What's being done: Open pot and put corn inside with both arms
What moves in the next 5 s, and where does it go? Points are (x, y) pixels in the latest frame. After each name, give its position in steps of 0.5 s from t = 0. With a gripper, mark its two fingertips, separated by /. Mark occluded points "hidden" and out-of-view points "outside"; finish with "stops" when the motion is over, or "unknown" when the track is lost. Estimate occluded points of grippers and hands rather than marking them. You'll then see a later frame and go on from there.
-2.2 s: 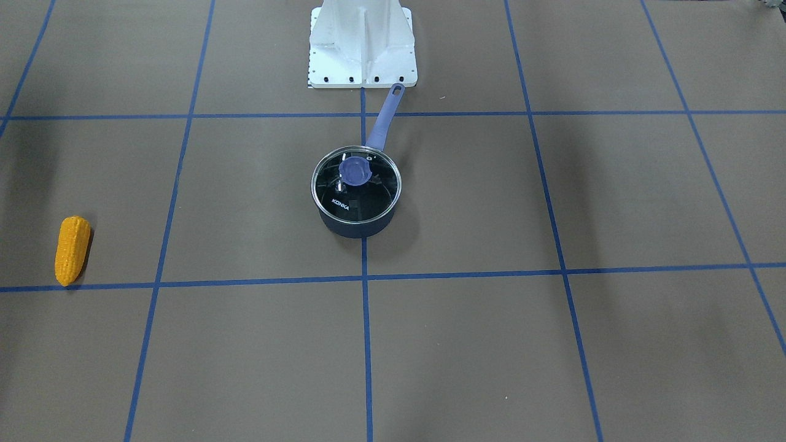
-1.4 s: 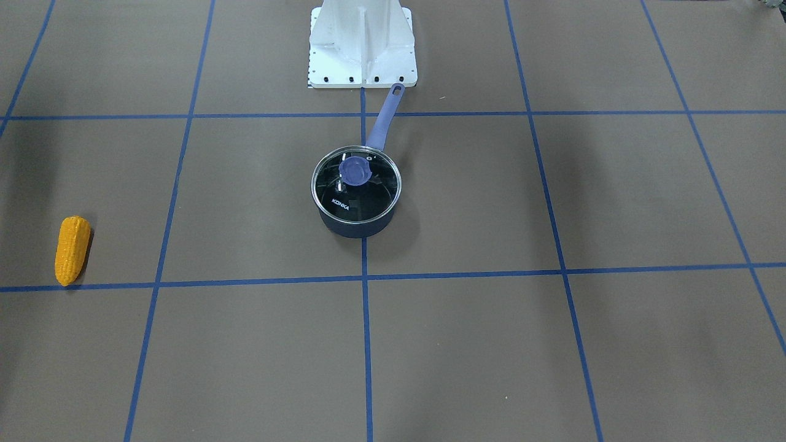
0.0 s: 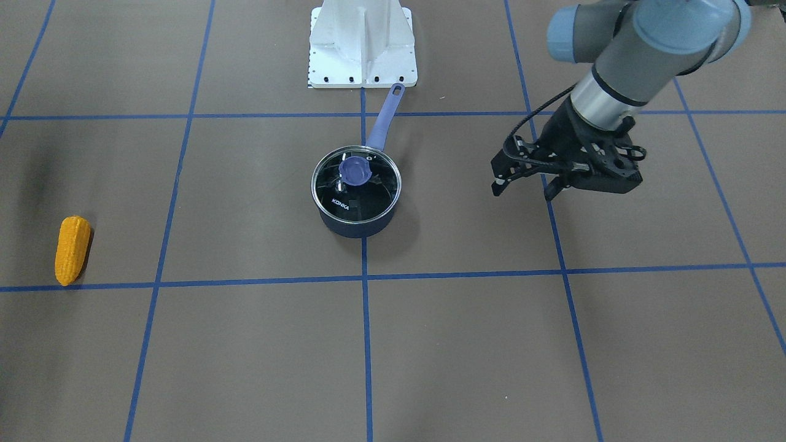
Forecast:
glass lid with blue knob: (356, 183) (356, 183) (356, 183) (356, 183) (356, 183) (356, 183) (357, 184) (358, 186) (359, 189) (400, 195) (474, 203)
robot's left gripper: (544, 198)/(496, 192) (471, 182)/(420, 178) (417, 155)/(365, 153) (379, 148)/(330, 147) (377, 160)/(331, 159) (376, 169)/(333, 168) (377, 173)/(337, 171) (373, 175)/(342, 174) (374, 175)/(343, 173) (392, 179)/(358, 177) (481, 189)/(447, 183)
robot's right gripper: outside outside (20, 251)/outside (43, 253)/outside (61, 249)/(11, 258) (63, 250)/(14, 260) (65, 251)/(15, 260) (65, 250)/(15, 260) (67, 250)/(17, 260) (85, 248)/(37, 258) (97, 245)/(49, 255)

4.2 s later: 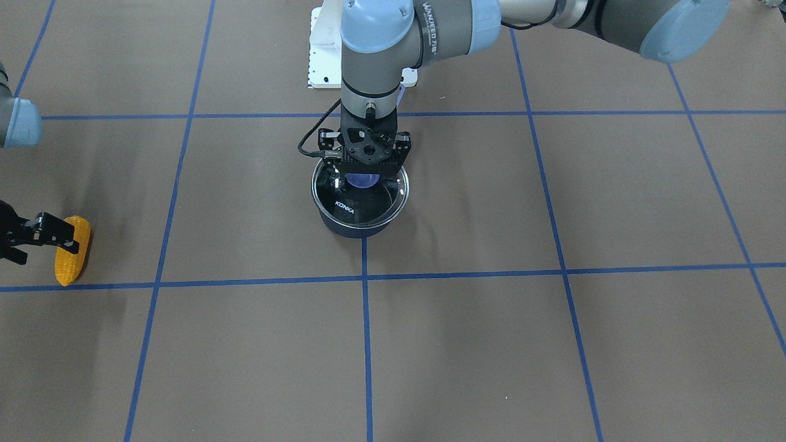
glass lid with blue knob: (360, 190) (434, 198) (508, 207) (569, 214) (597, 220) (625, 226) (640, 230) (645, 233) stops
robot's left gripper: (378, 175)/(346, 173) (429, 183)/(395, 179) (522, 196)/(487, 189) (610, 210)/(575, 201) (649, 220)/(617, 210) (660, 227)/(629, 218) (669, 227)/(638, 218) (673, 231)/(642, 223) stops
robot's right gripper: (74, 250)/(25, 260) (94, 247)/(46, 257) (94, 244)/(46, 254) (82, 246)/(32, 254) (77, 245)/(27, 253) (85, 245)/(36, 254) (91, 246)/(43, 254) (87, 249)/(54, 254) (80, 250)/(61, 253) stops

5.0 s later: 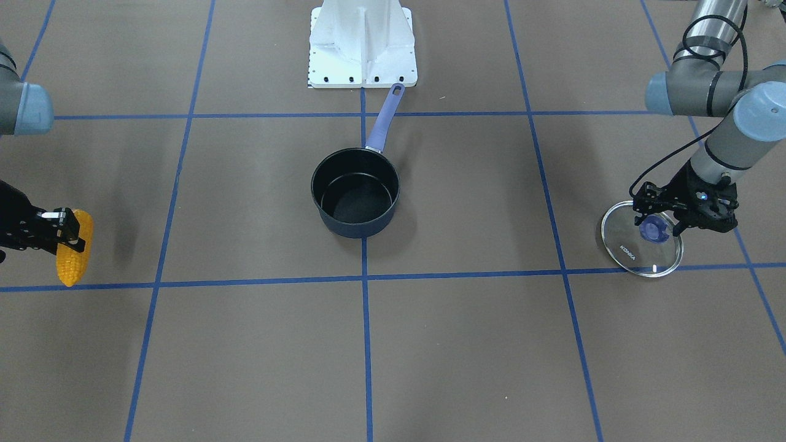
yellow corn cob: (74, 248) (142, 222) (210, 196) (278, 171) (310, 172) (342, 174) (348, 178) (349, 182) (357, 189) (367, 196) (367, 196)
robot's left gripper: (674, 234)/(640, 224) (677, 233)/(633, 220) (670, 236)/(626, 221) (707, 235)/(661, 220) (751, 234)/(702, 216) (773, 231)/(722, 211) (783, 227)/(732, 207) (784, 226)/(733, 207) (784, 226)/(733, 207) outside/(743, 207) outside
robot's right gripper: (81, 248)/(63, 252) (102, 235)/(83, 238) (199, 207)/(181, 207) (282, 174)/(264, 174) (332, 158)/(316, 158) (354, 173)/(337, 172) (353, 185)/(336, 183) (355, 184)/(338, 182) (362, 186)/(334, 184) (325, 214)/(274, 216) (158, 241)/(99, 252)

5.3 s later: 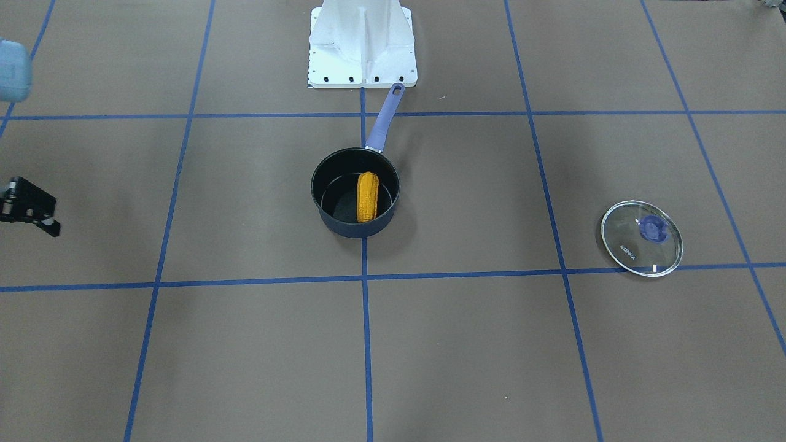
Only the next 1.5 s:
robot's right gripper: (51, 232)/outside outside outside outside

